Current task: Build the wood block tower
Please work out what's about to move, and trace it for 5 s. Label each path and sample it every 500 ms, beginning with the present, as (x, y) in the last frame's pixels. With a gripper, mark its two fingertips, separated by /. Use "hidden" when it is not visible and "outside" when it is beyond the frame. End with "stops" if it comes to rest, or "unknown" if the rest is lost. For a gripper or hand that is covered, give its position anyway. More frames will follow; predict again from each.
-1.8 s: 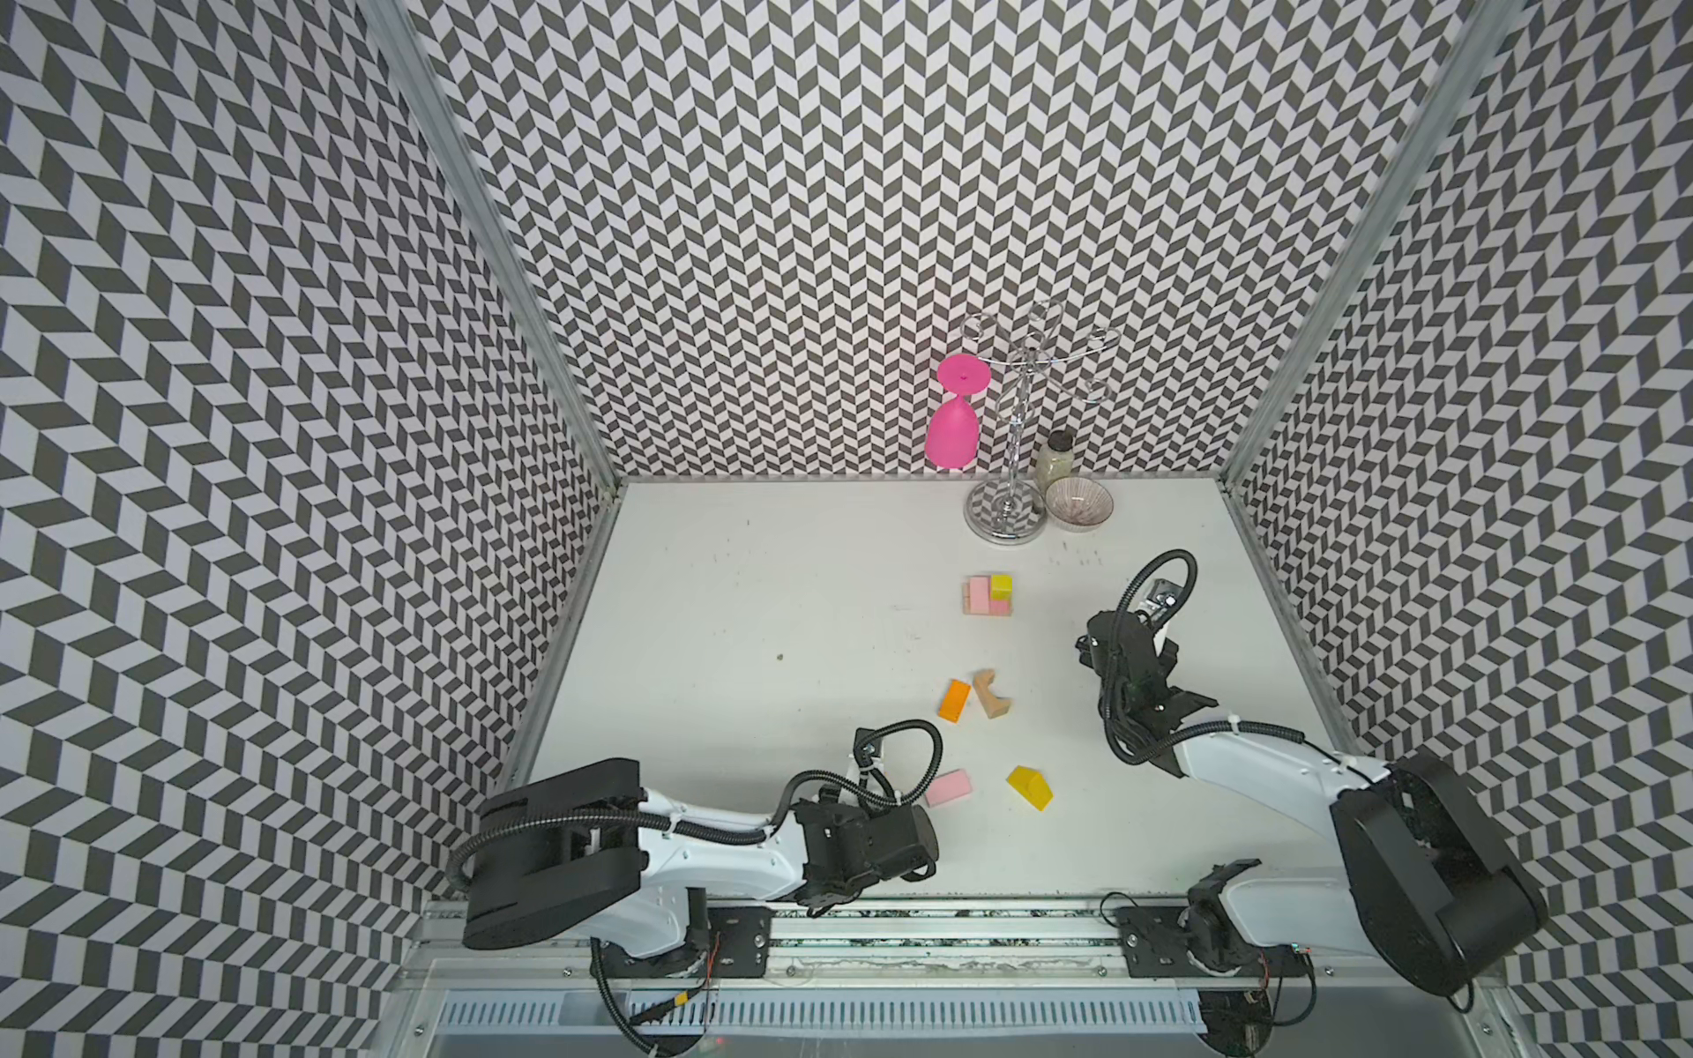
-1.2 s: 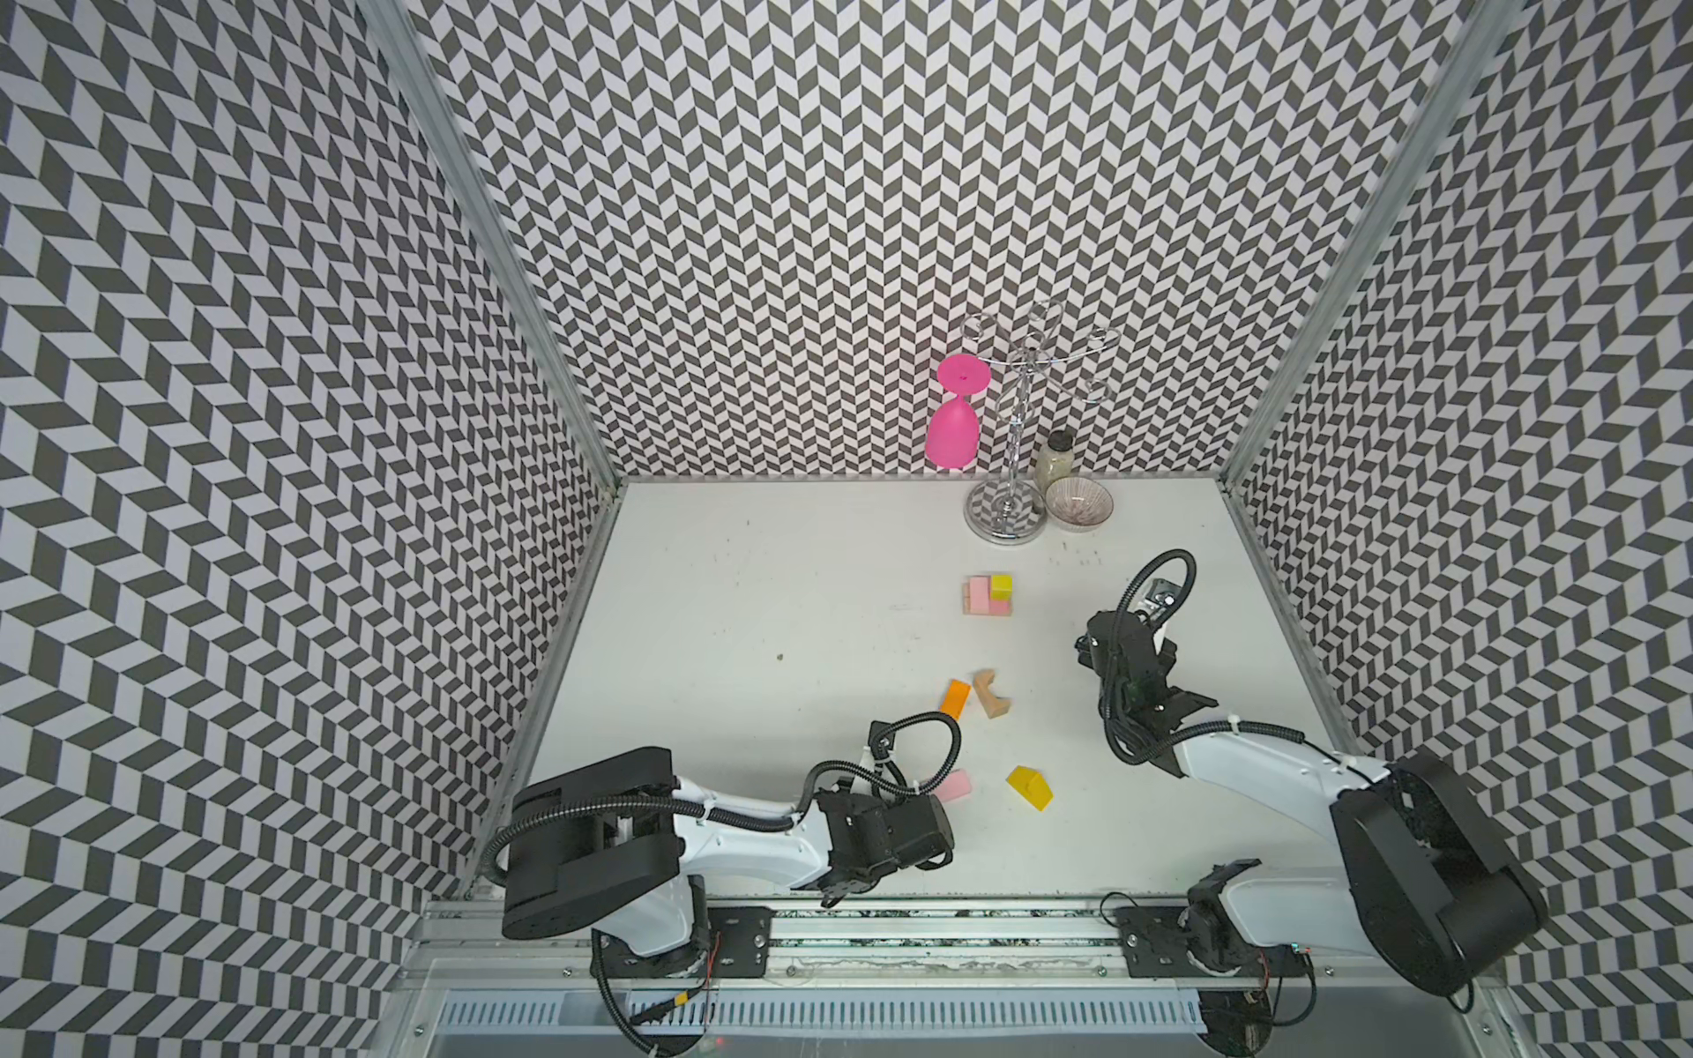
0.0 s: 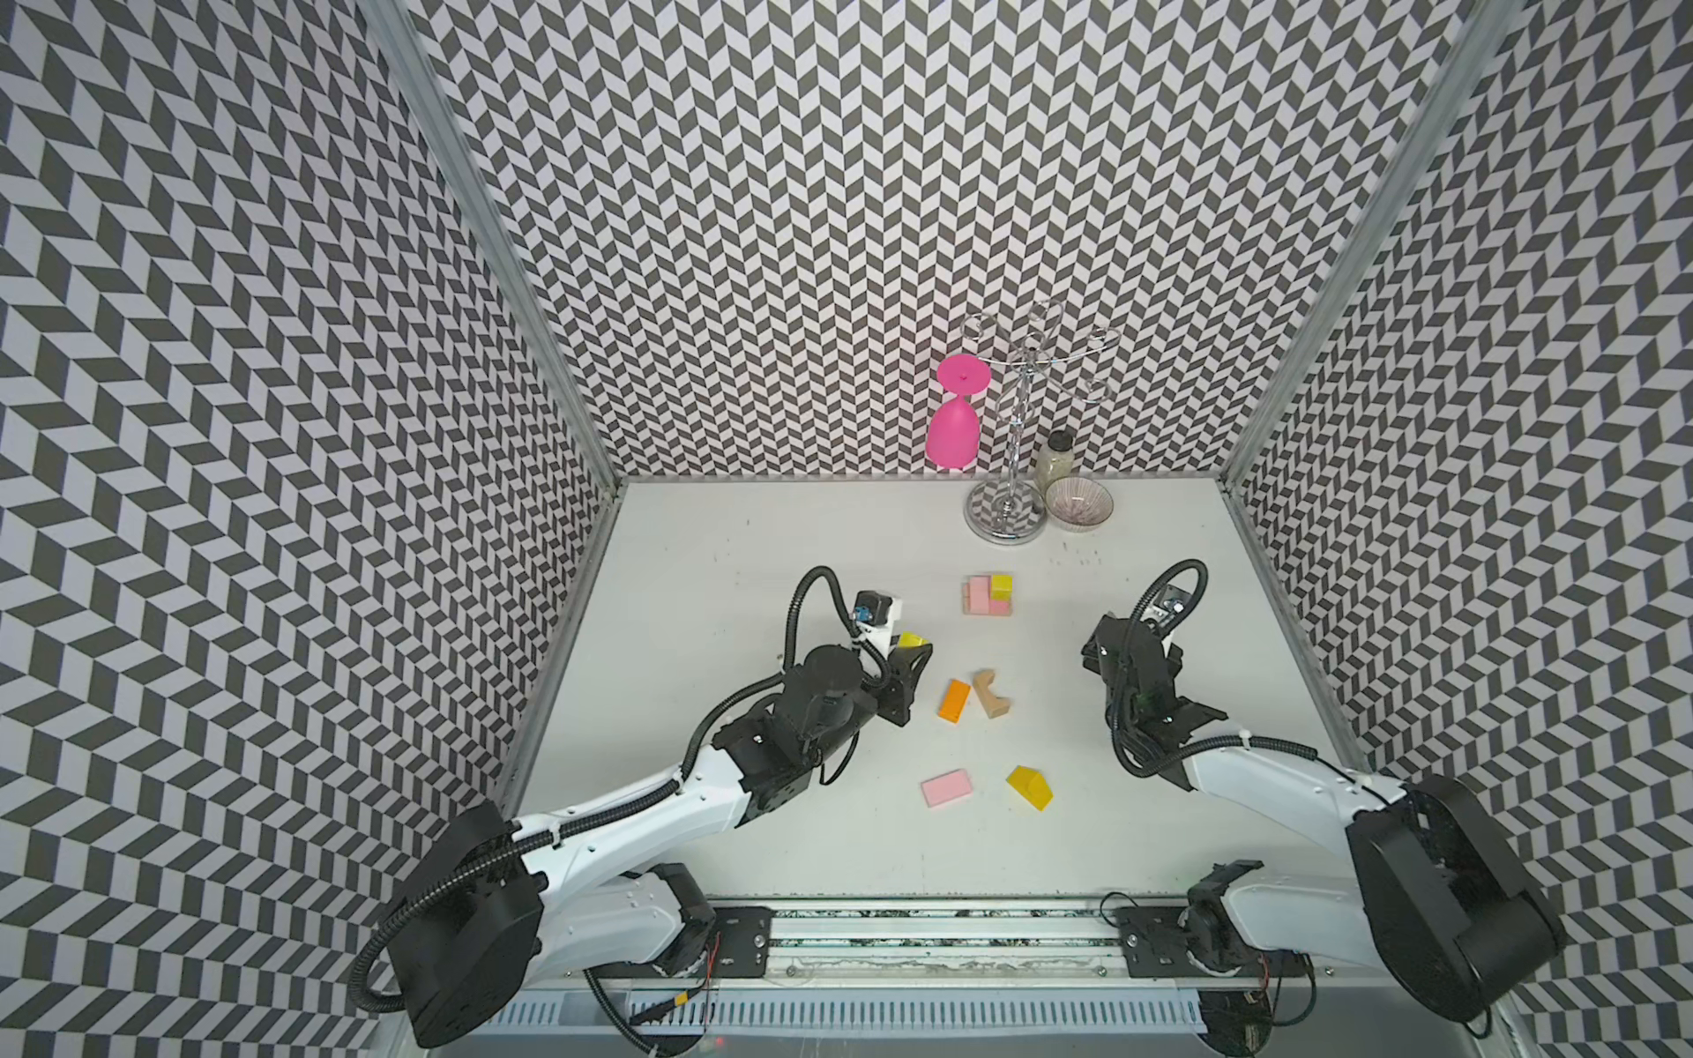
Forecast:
yellow cube: (910, 645) (938, 615) (966, 585) (967, 605) (975, 597) stops
left gripper: (928, 651)/(905, 645) (950, 624)/(931, 610) (971, 598)/(958, 574) (969, 617)/(959, 595) (975, 612)/(967, 587) (980, 603)/(972, 577) (984, 596)/(976, 572) (984, 597)/(976, 571) (986, 598)/(978, 573) (971, 586)/(950, 554) (952, 571)/(914, 530)

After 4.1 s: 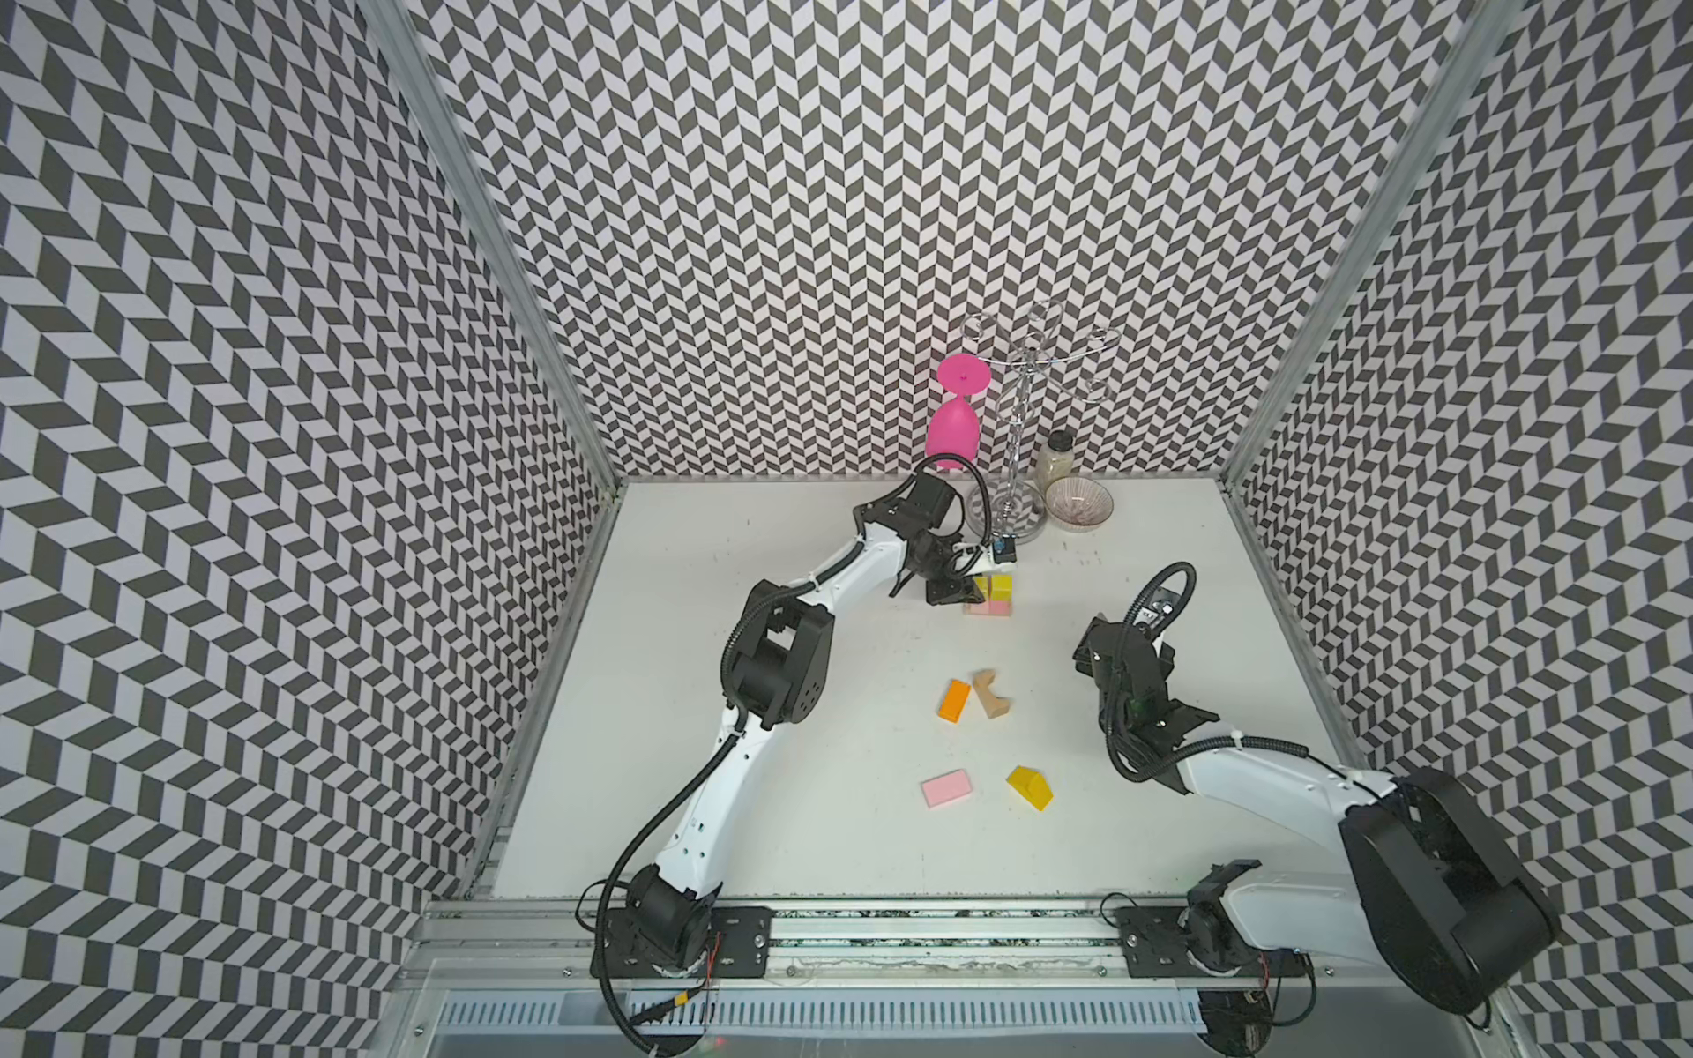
left gripper: (987, 598)/(979, 574) (967, 583)/(943, 549) (948, 568)/(906, 525) (928, 553)/(870, 500) (924, 578)/(894, 534) (931, 600)/(926, 566) (948, 605)/(944, 571) (960, 608)/(958, 574) (966, 608)/(966, 574) stops
right gripper: (1074, 656)/(1095, 619) (1073, 656)/(1094, 620) (1072, 656)/(1093, 621) (1071, 656)/(1092, 622) (1053, 638)/(1066, 600) (1029, 622)/(1034, 582) (1022, 615)/(1028, 577) stops

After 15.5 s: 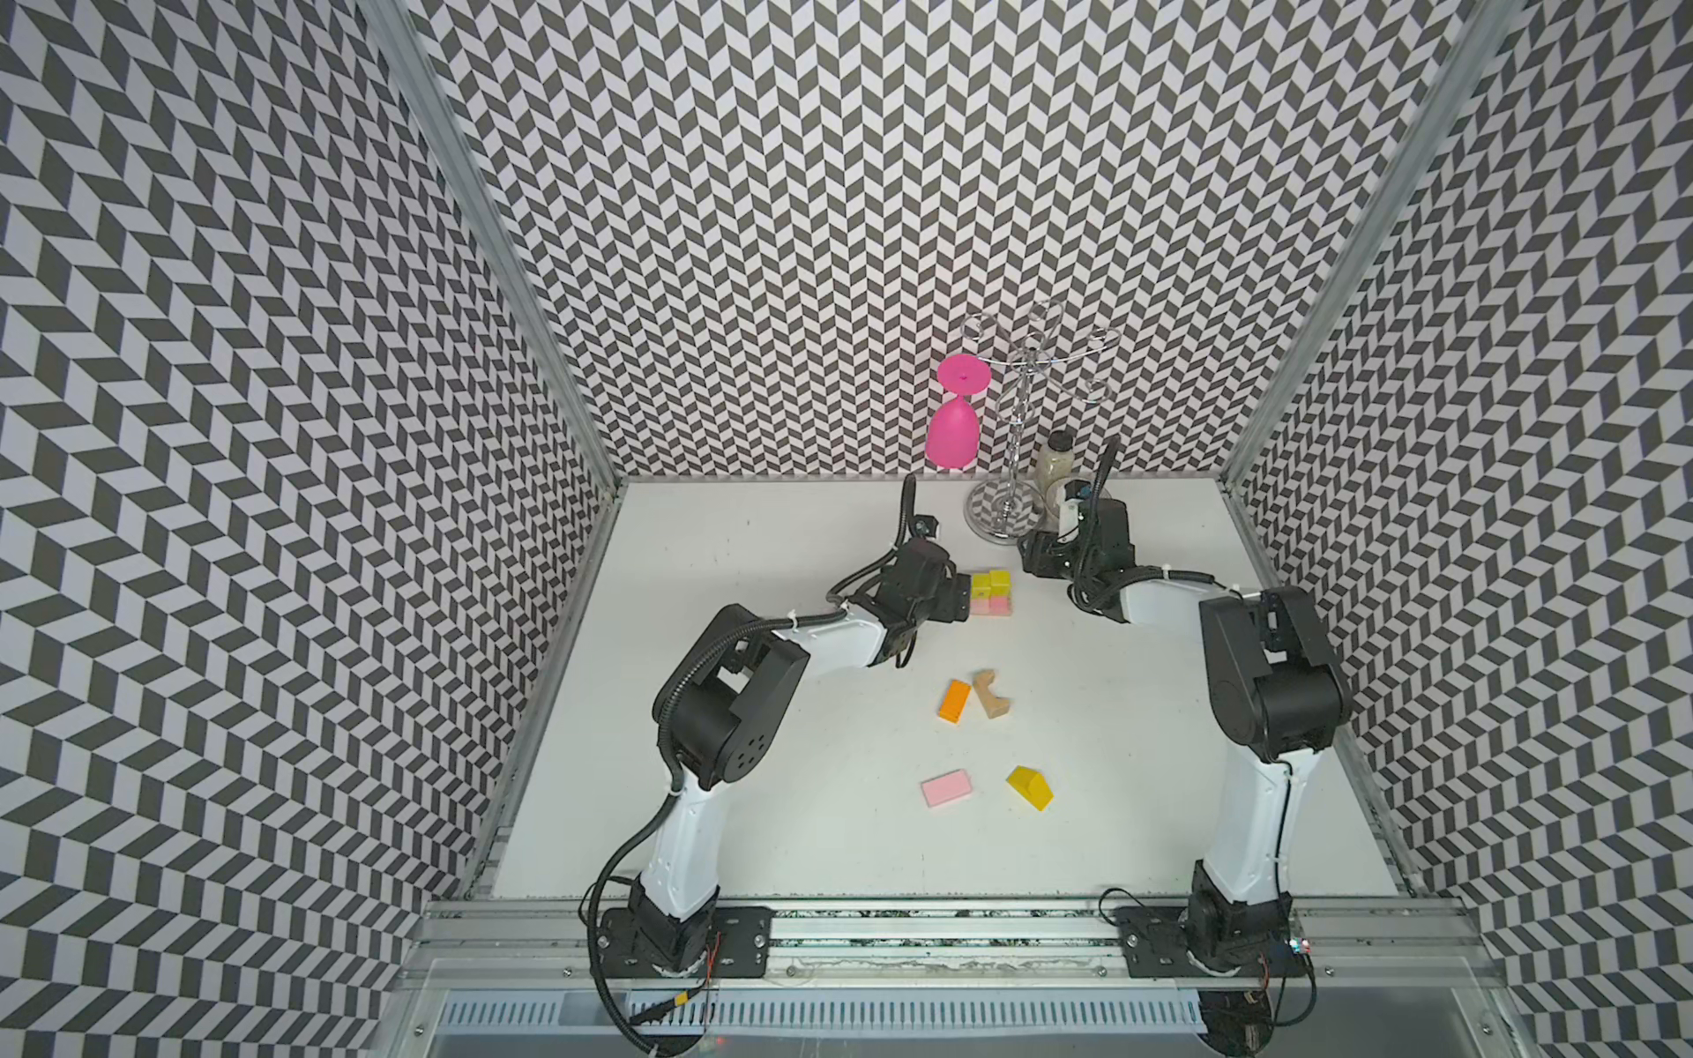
right gripper: (1021, 566)/(1029, 534) (1008, 579)/(1005, 543) (1005, 585)/(1000, 548) (1005, 585)/(1000, 550) (1014, 586)/(1012, 550) (1022, 590)/(1022, 553) (1024, 597)/(1024, 559) (1019, 602)/(1019, 564) stops

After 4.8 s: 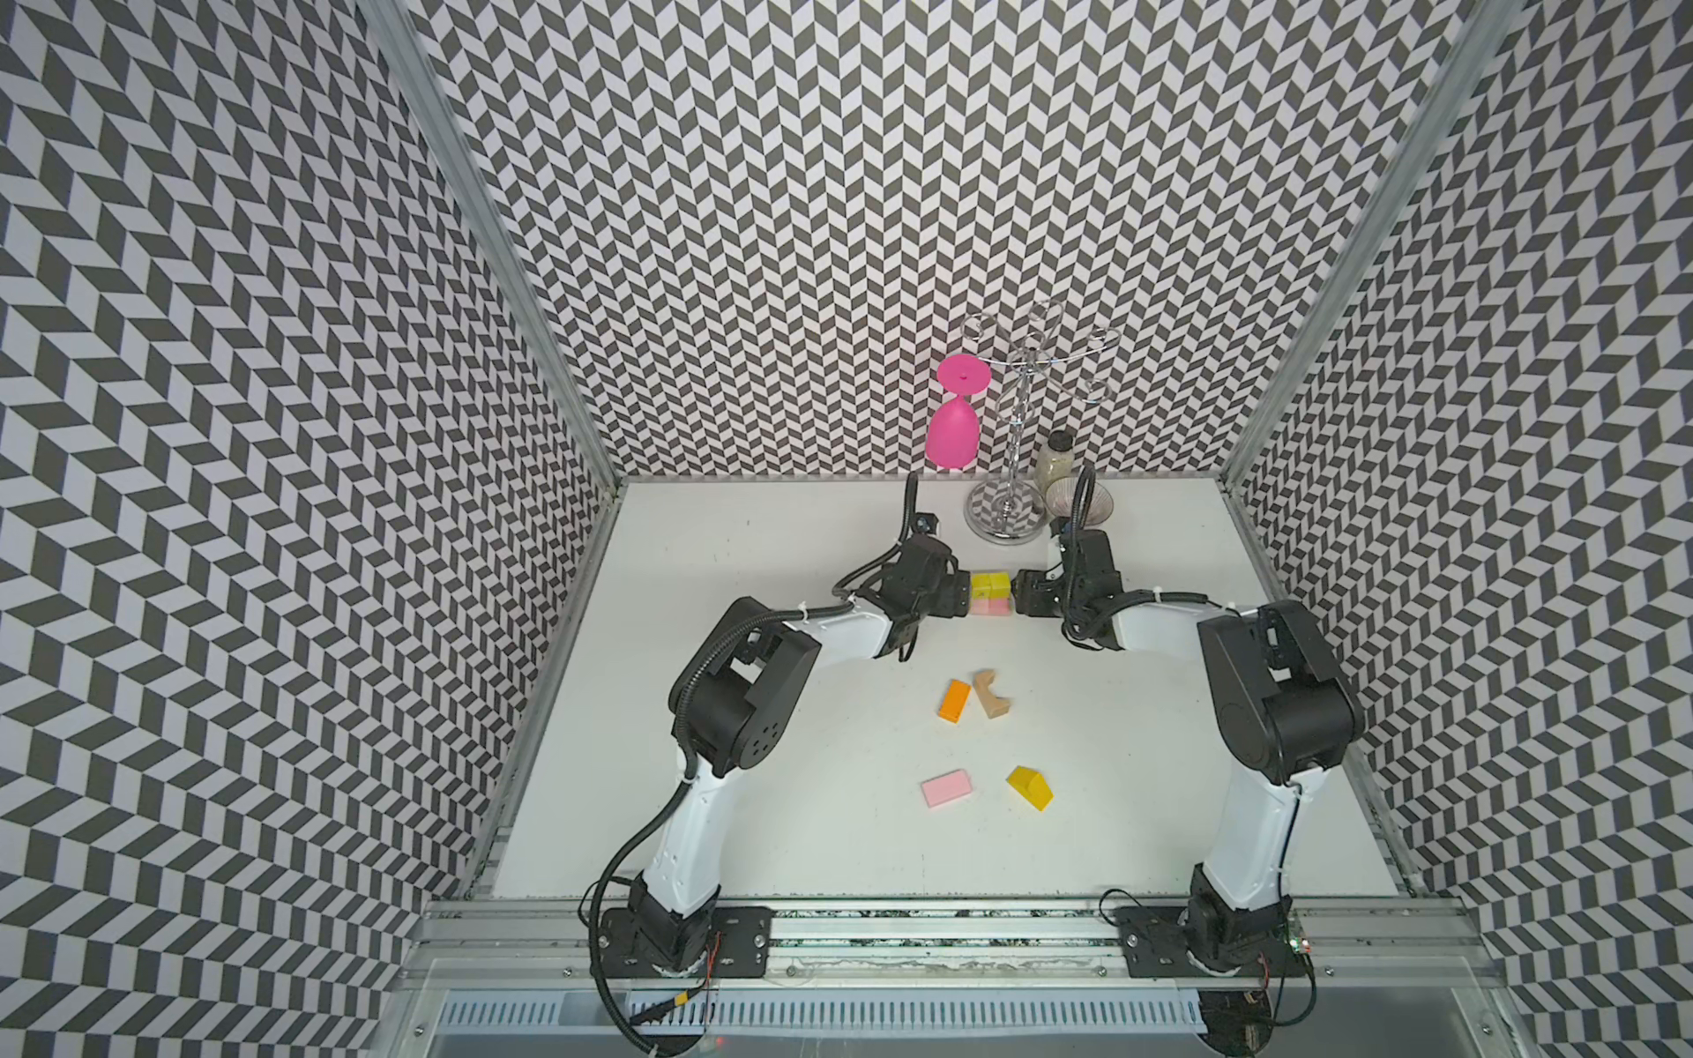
left gripper: (966, 614)/(971, 574) (966, 611)/(968, 571) (968, 608)/(971, 569) (969, 612)/(973, 572) (971, 613)/(976, 573) (971, 611)/(976, 571) (970, 611)/(974, 571) (936, 600)/(933, 554) (847, 646)/(833, 594) (788, 691)/(770, 637) (792, 688)/(776, 632)
right gripper: (1016, 608)/(1019, 571) (1013, 608)/(1016, 571) (1013, 611)/(1016, 571) (1014, 611)/(1017, 571) (1016, 610)/(1019, 570) (1016, 607)/(1018, 567) (1018, 602)/(1018, 563) (1040, 591)/(1039, 551) (1001, 660)/(991, 617) (941, 724)/(927, 679) (916, 721)/(905, 676)

